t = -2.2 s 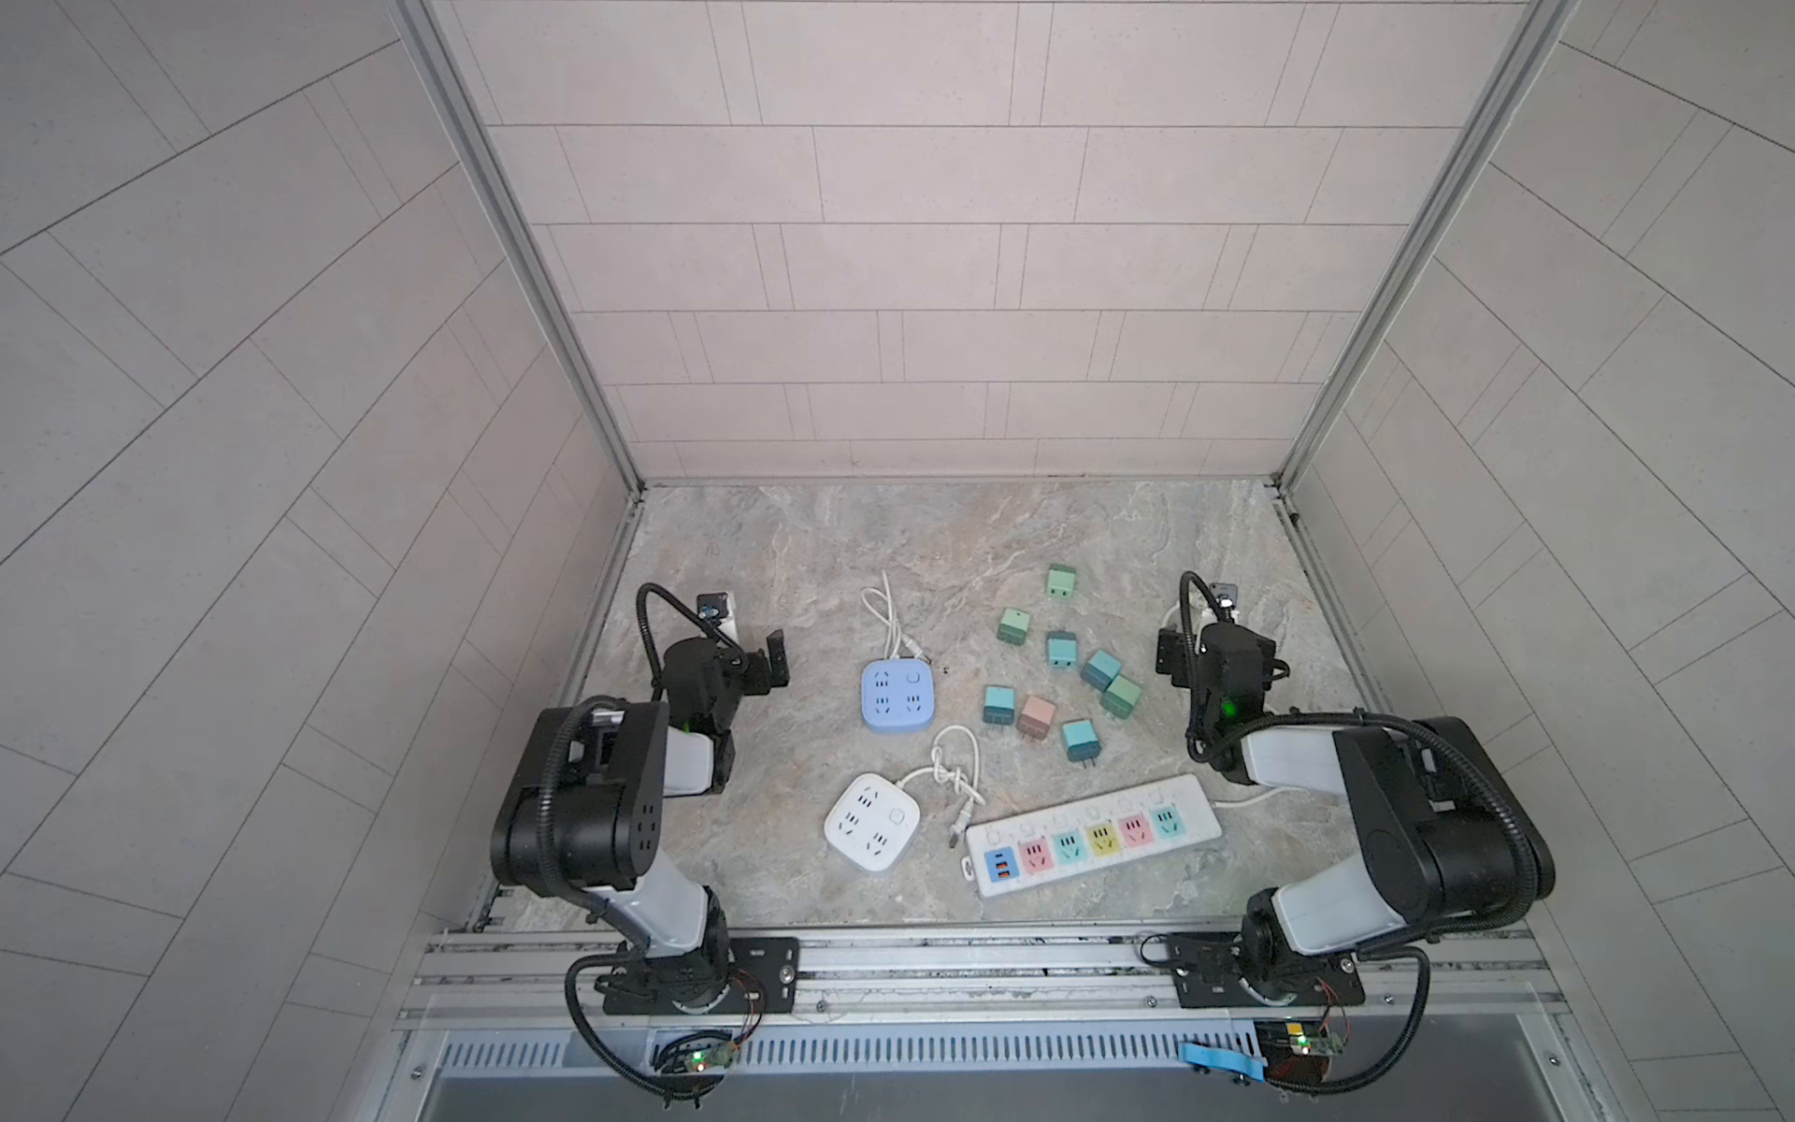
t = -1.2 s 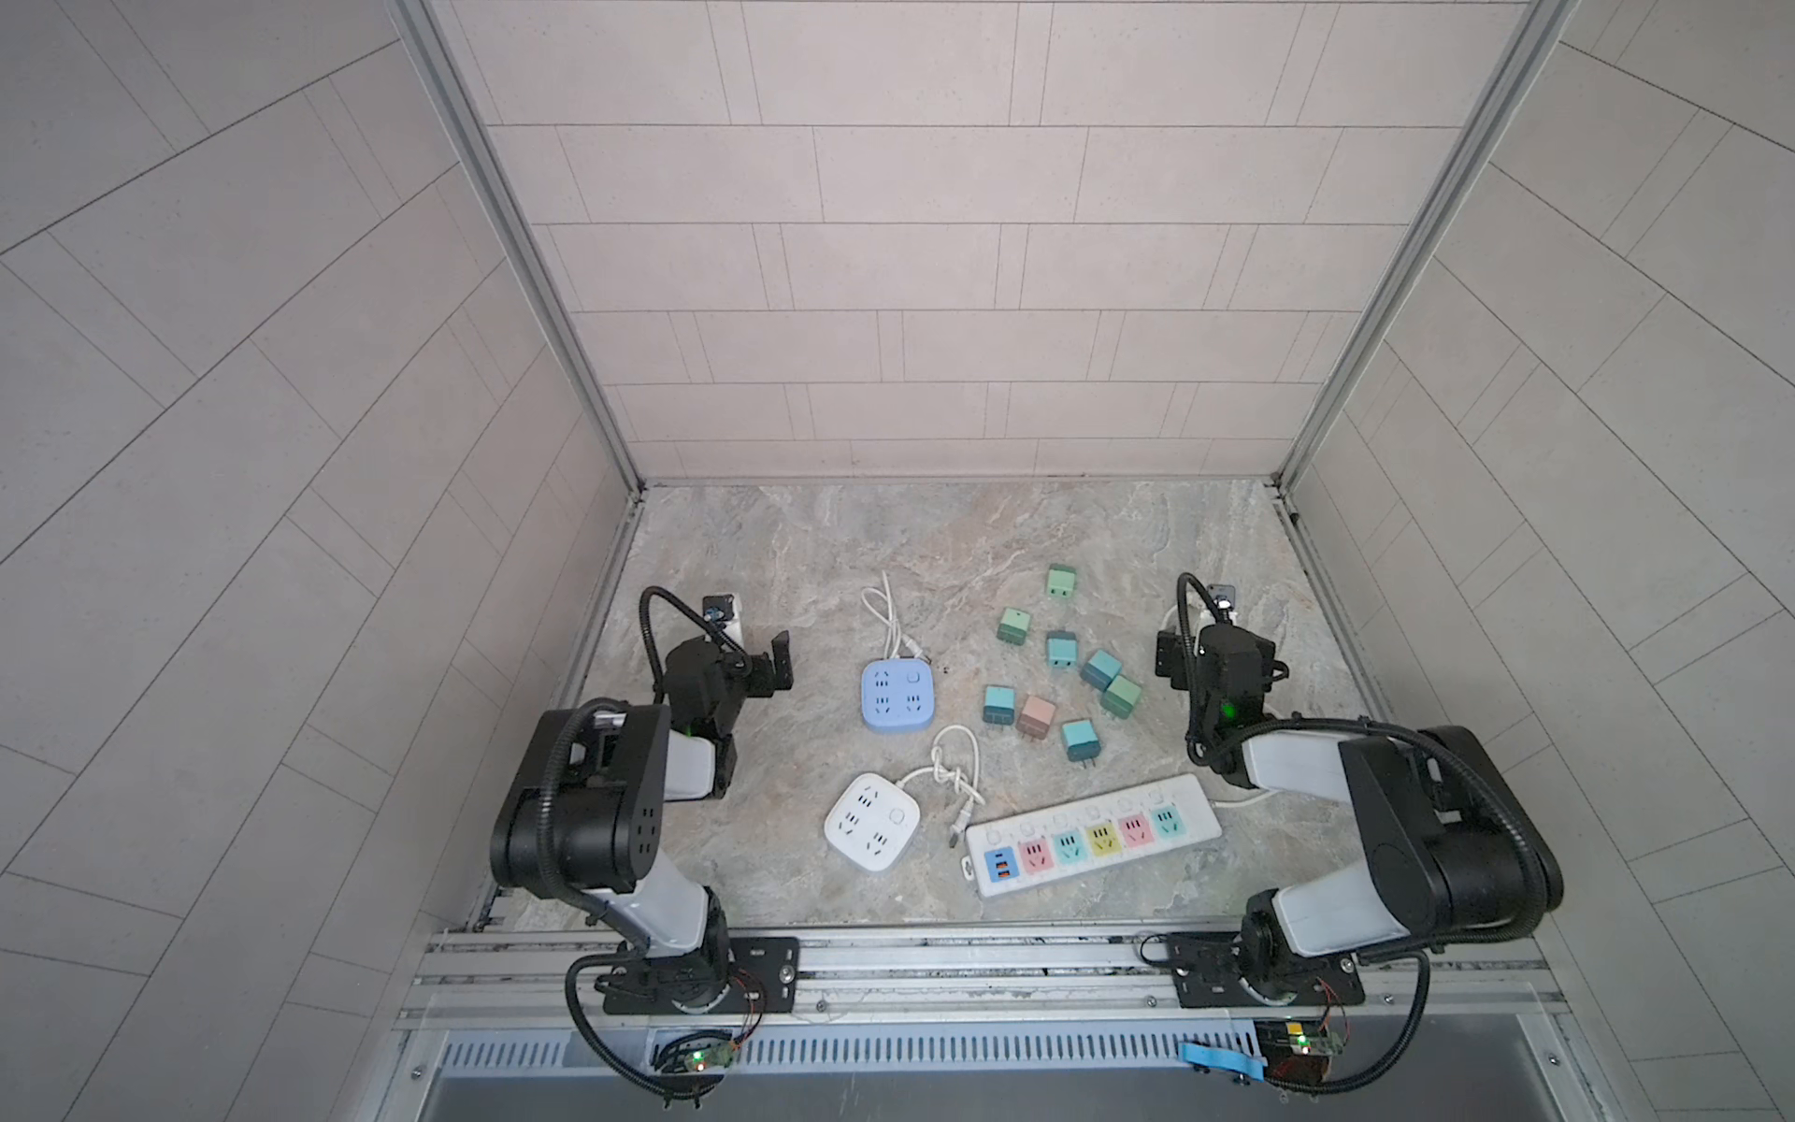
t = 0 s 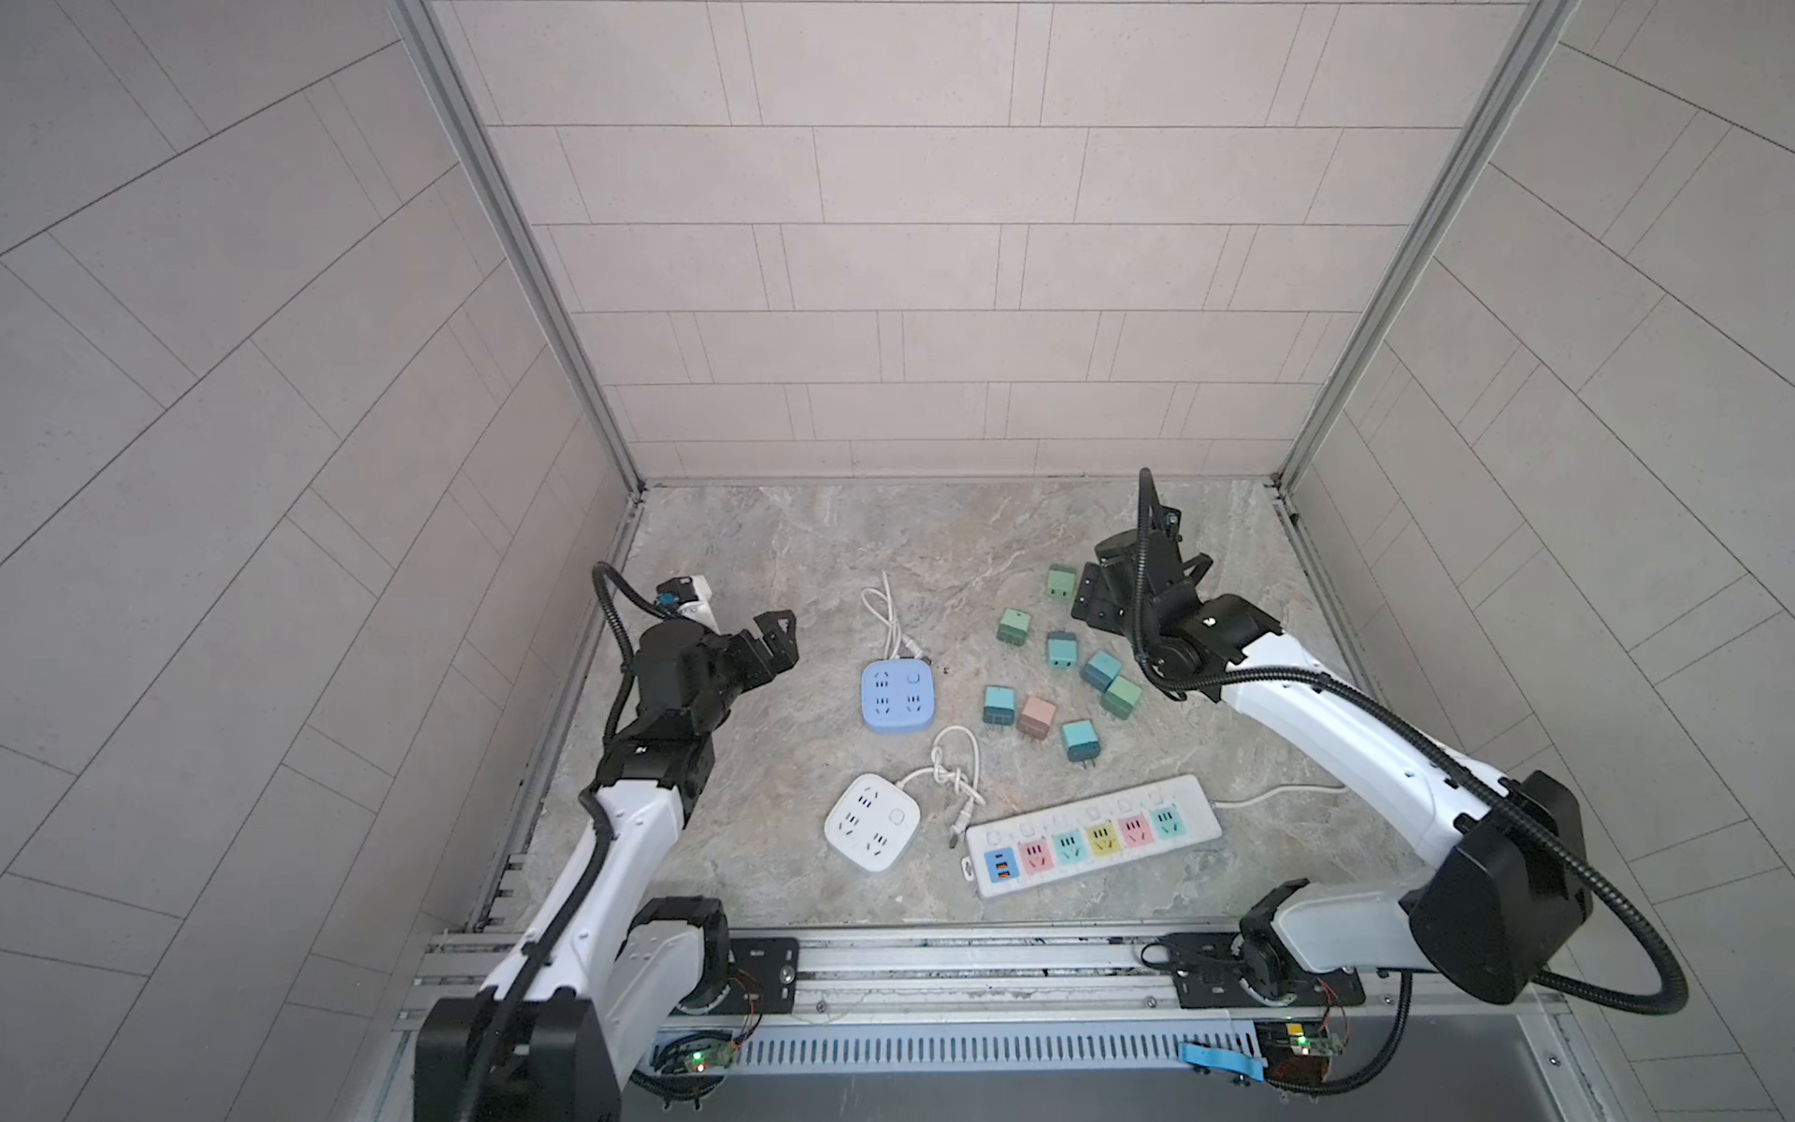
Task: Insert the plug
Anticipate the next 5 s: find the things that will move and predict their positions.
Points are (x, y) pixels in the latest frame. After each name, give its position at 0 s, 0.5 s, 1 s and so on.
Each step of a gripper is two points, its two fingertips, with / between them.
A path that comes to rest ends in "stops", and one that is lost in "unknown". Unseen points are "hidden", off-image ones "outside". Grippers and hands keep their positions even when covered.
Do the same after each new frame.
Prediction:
pink plug adapter: (1035, 715) hidden hidden hidden hidden hidden hidden hidden hidden (996, 715) (1001, 724)
left gripper: (782, 614)/(794, 640) (784, 672)/(794, 704) (788, 712)/(796, 749) (790, 712)/(796, 751) (789, 715)/(794, 754) (788, 715)/(794, 755) (788, 715)/(794, 755) (800, 707)/(802, 746) (836, 693)/(827, 732) (882, 679)/(859, 718) (951, 721)/(917, 760)
right gripper: (1077, 609)/(1091, 567) (1050, 683)/(1066, 641) (1028, 737)/(1046, 693) (1022, 731)/(1041, 690) (1019, 732)/(1041, 692) (1018, 730)/(1042, 698) (1020, 728)/(1045, 703) (1021, 726)/(1045, 702) (1011, 728)/(1032, 701) (994, 731)/(1012, 701) (999, 743)/(1010, 704)

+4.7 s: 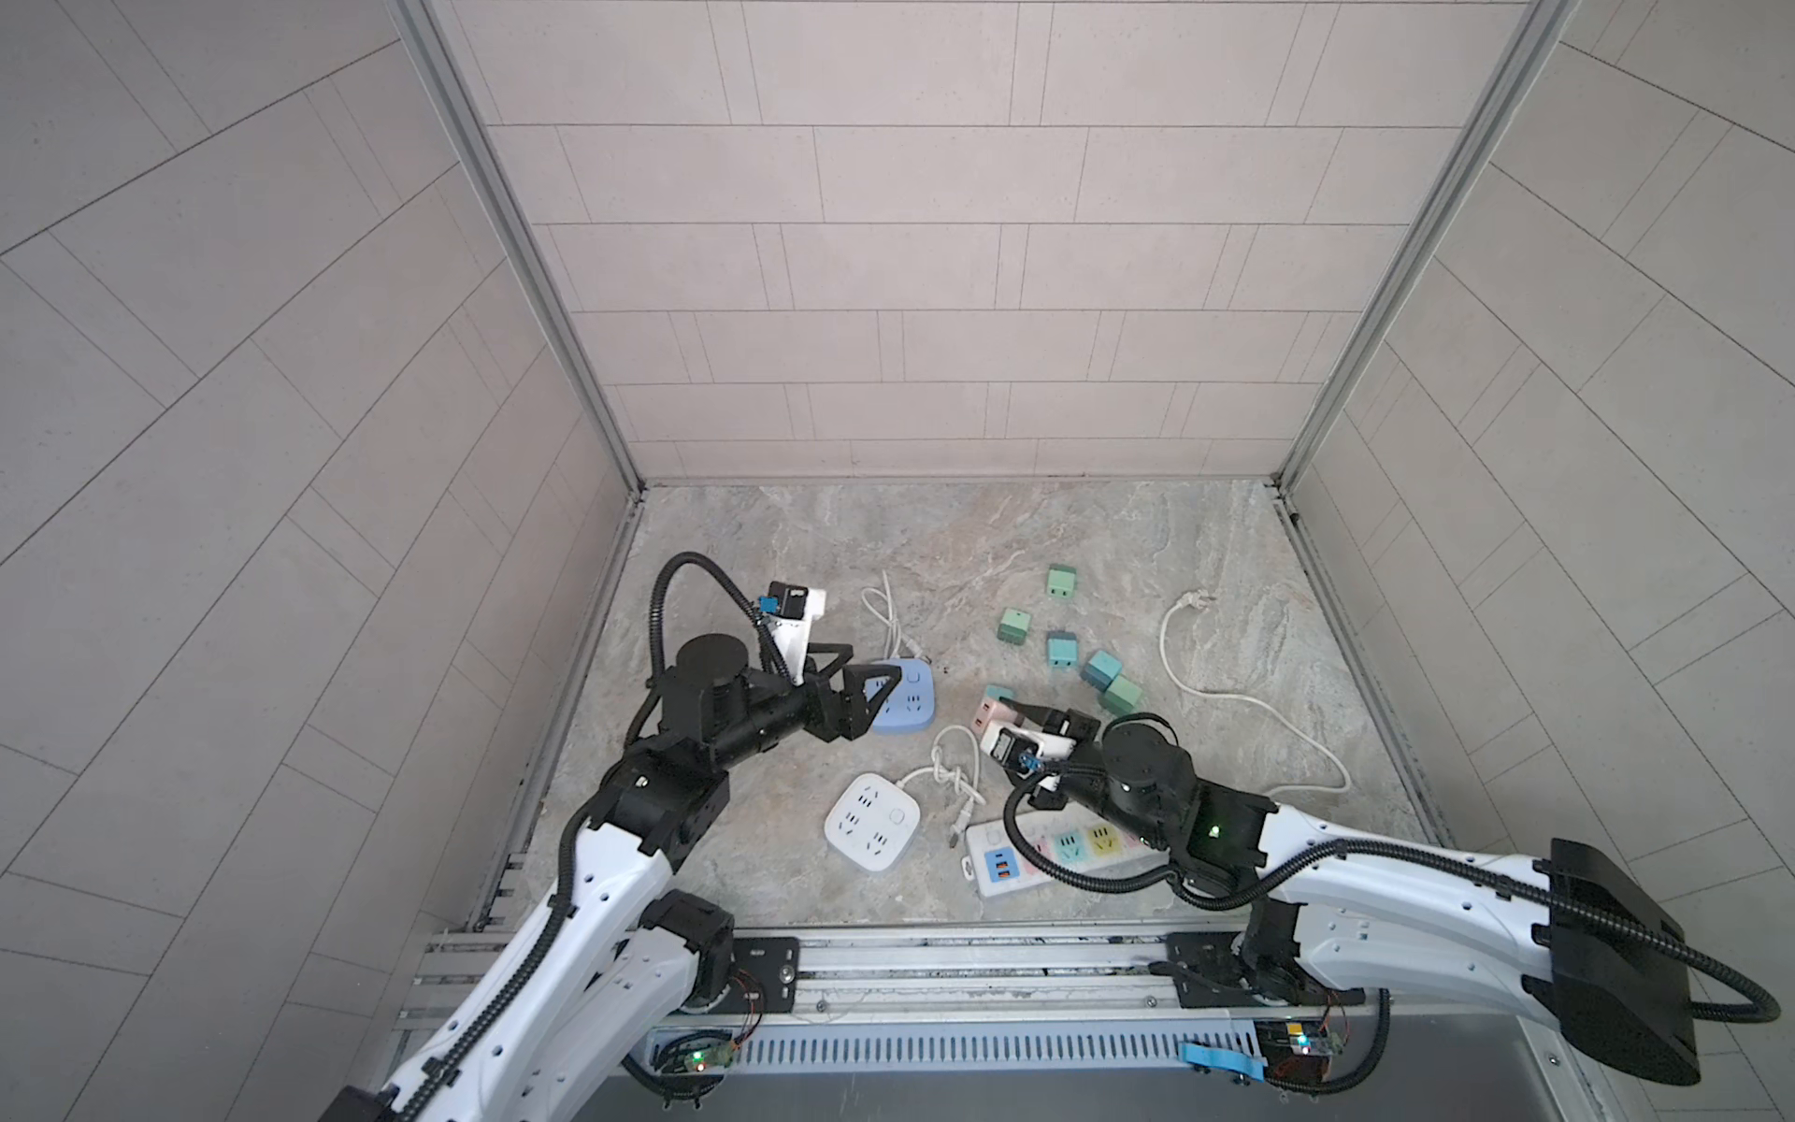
left gripper: (900, 673)/(872, 712) (972, 731)/(935, 767) (1013, 747)/(975, 764) (1028, 749)/(998, 740) (1029, 744)/(1001, 729) (1029, 739)/(1001, 720) (1018, 713)/(992, 696) (1038, 704)/(1012, 688) (1091, 725)/(1065, 713) (1171, 774)/(1142, 769) (1199, 784)/(1168, 781)
right gripper: (987, 732)/(1004, 701) (1004, 750)/(1013, 710) (1014, 760)/(1019, 718) (1015, 758)/(1021, 716) (1015, 755)/(1021, 713) (1015, 755)/(1021, 708) (1013, 759)/(1046, 682) (1136, 726)/(1170, 670) (1239, 710)/(1272, 668) (1266, 729)/(1303, 675) (1291, 741)/(1331, 684)

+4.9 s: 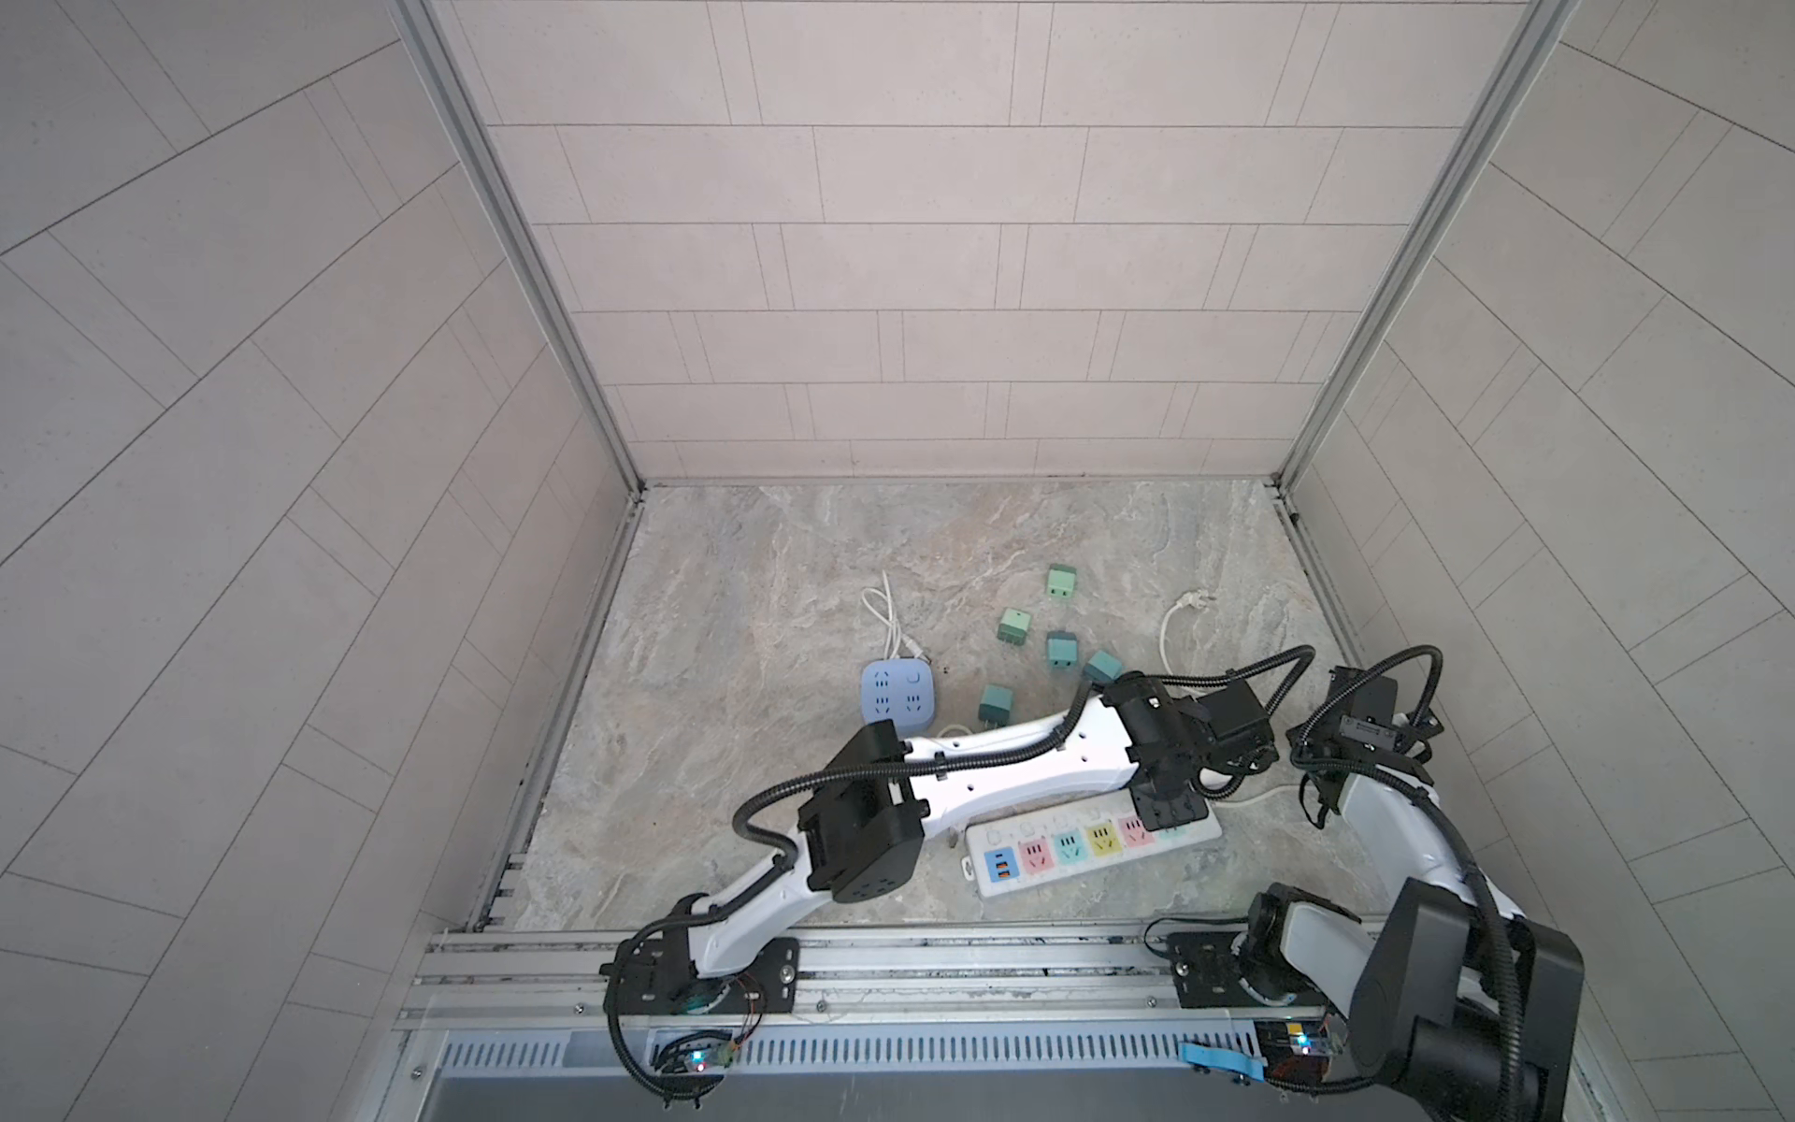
long white power strip: (1091, 836) (1091, 836) (1091, 836) (1089, 836) (1072, 839) (1043, 845) stops
left gripper: (1198, 783)/(1167, 780) (1203, 788)/(1172, 785) (1122, 785)/(1091, 782) (1054, 782)/(1023, 779) (1066, 780)/(1035, 777) (1074, 782)/(1043, 779) (1116, 775)/(1085, 775) (1135, 783)/(1104, 784) (1143, 792)/(1112, 795) (1136, 797)/(1102, 802) (1133, 799)/(1099, 805)
right gripper: (1290, 738)/(1329, 682) (1296, 752)/(1335, 693) (1260, 770)/(1298, 705) (1224, 787)/(1260, 716) (1190, 800)/(1220, 723) (1166, 797)/(1191, 732) (1225, 759)/(1264, 713) (1249, 741)/(1290, 693) (1262, 728)/(1303, 677) stops

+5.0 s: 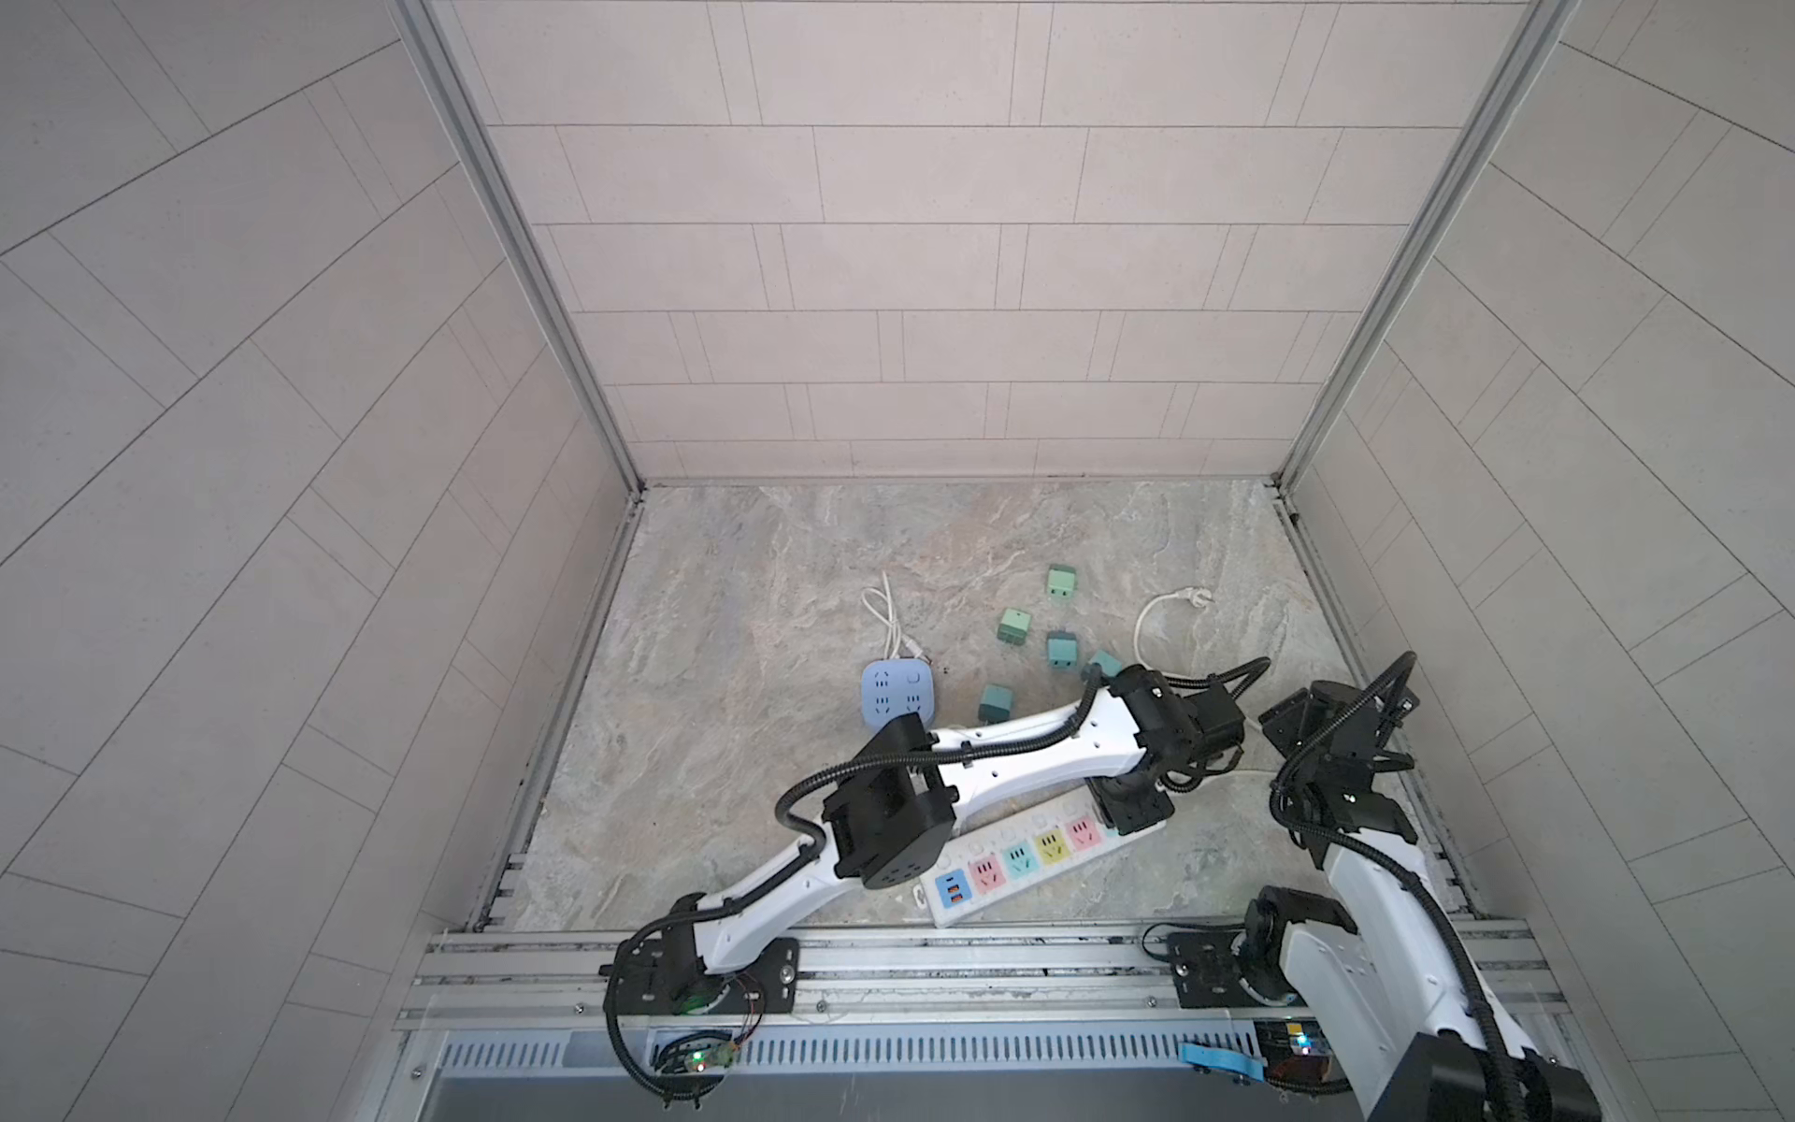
left gripper: (1133, 799)/(1099, 805) (1130, 799)/(1097, 805) (1130, 799)/(1097, 805) (1130, 799)/(1097, 808) (1136, 808)/(1091, 797) (1147, 811)/(1102, 780) (1021, 791)/(979, 771) (928, 755)/(900, 802) (924, 783)/(891, 833) stops
right gripper: (1259, 721)/(1313, 684) (1259, 721)/(1313, 687) (1262, 721)/(1315, 690) (1262, 721)/(1315, 690) (1265, 724)/(1318, 690) (1265, 724)/(1318, 690) (1248, 721)/(1282, 687) (1077, 693)/(1077, 642) (1000, 714)/(995, 661) (977, 724)/(993, 677) (975, 726)/(1000, 683)

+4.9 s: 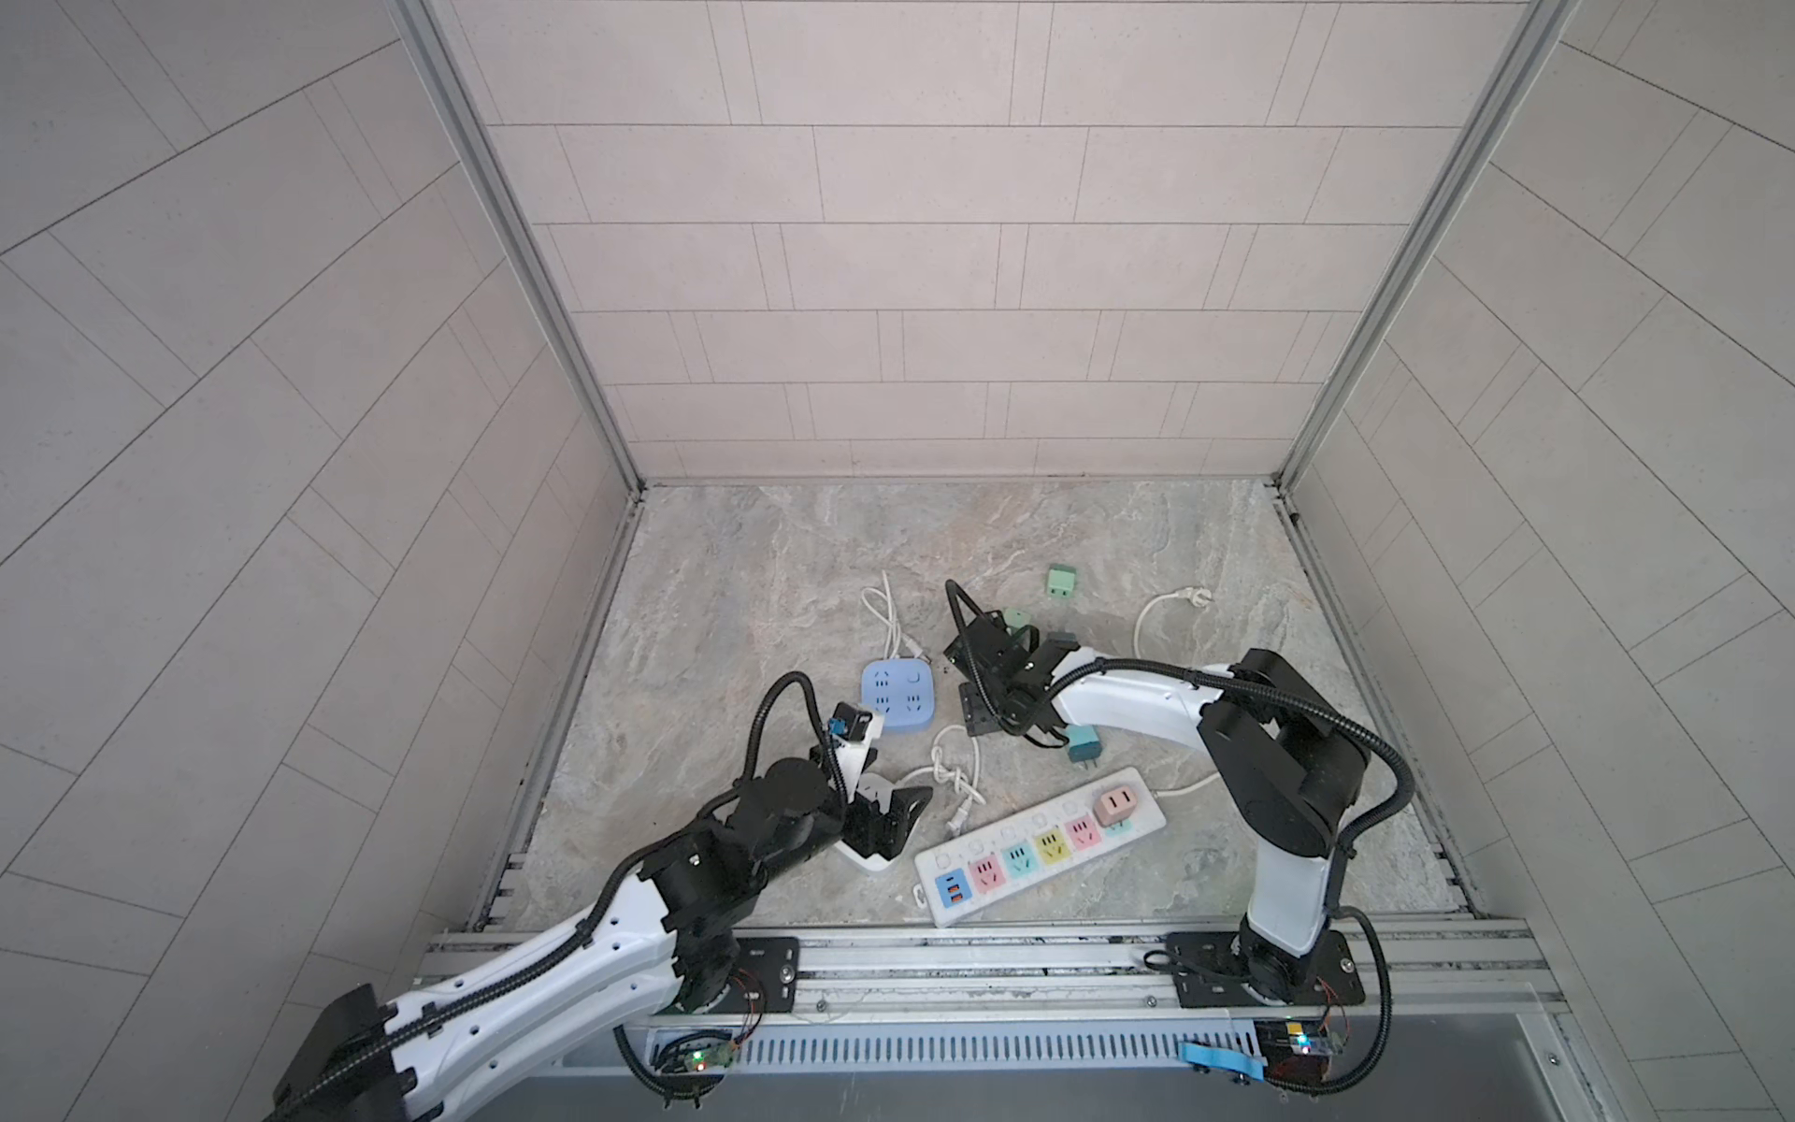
left gripper: (931, 791)/(895, 844) (931, 788)/(895, 844) (931, 788)/(895, 844) (931, 785)/(895, 841) (937, 762)/(904, 817) (960, 746)/(920, 799) (983, 755)/(938, 799) (999, 755)/(958, 788) (1000, 756)/(970, 774) (1010, 752)/(979, 758) (1014, 749)/(986, 742)
right gripper: (973, 726)/(999, 682) (982, 724)/(1004, 690) (982, 721)/(1007, 693) (979, 721)/(1004, 690) (999, 730)/(1014, 697) (1001, 737)/(1016, 700) (1004, 749)/(1016, 712) stops

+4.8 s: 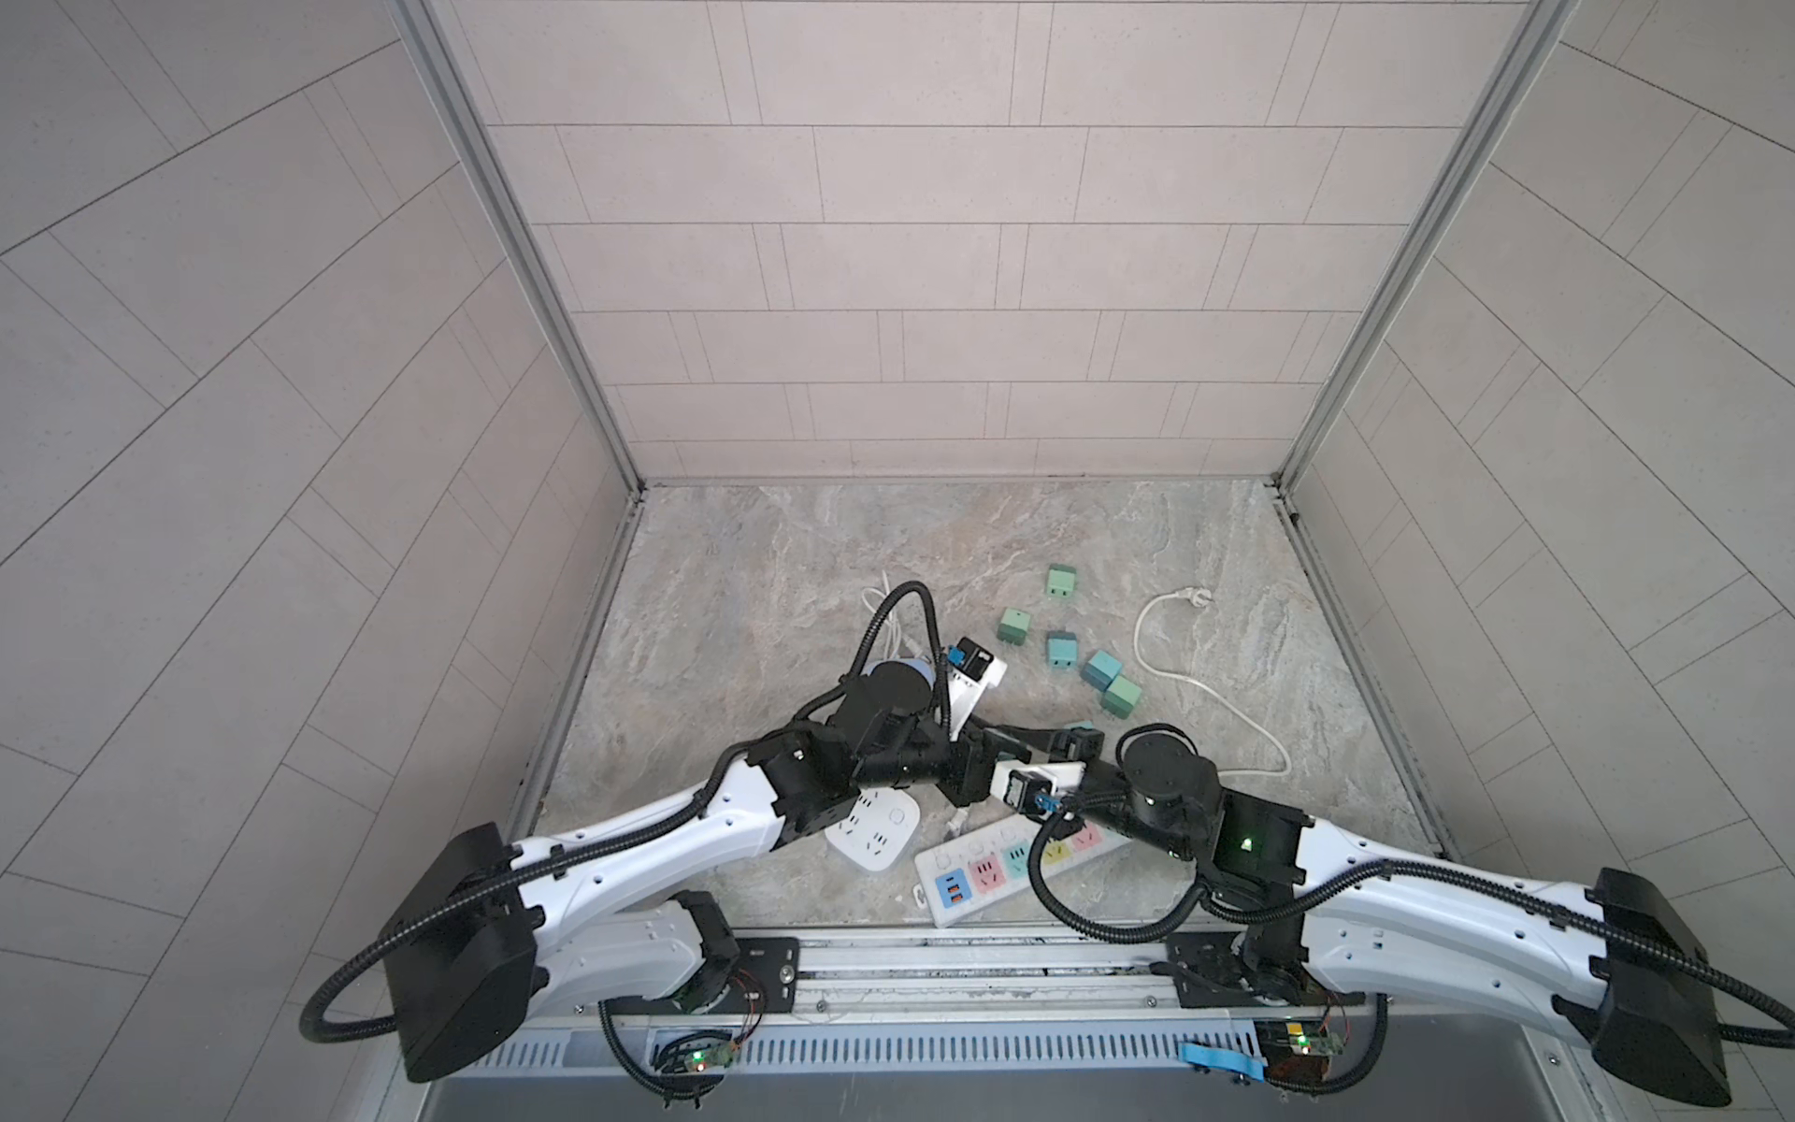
teal plug adapter: (1004, 743) (1006, 739) (1009, 738) (965, 713) hidden hidden hidden hidden hidden hidden hidden
left gripper: (1015, 749)/(984, 749) (1013, 749)/(989, 733) (1015, 749)/(990, 729) (979, 726)/(947, 709) (1017, 759)/(985, 749) (1076, 807)/(1045, 805) (1099, 818)/(1066, 821) (1102, 819)/(1069, 823) stops
right gripper: (999, 760)/(1004, 724) (1001, 760)/(1009, 719) (997, 783)/(1014, 700) (1119, 732)/(1121, 657) (1171, 714)/(1182, 657) (1198, 708)/(1225, 668) stops

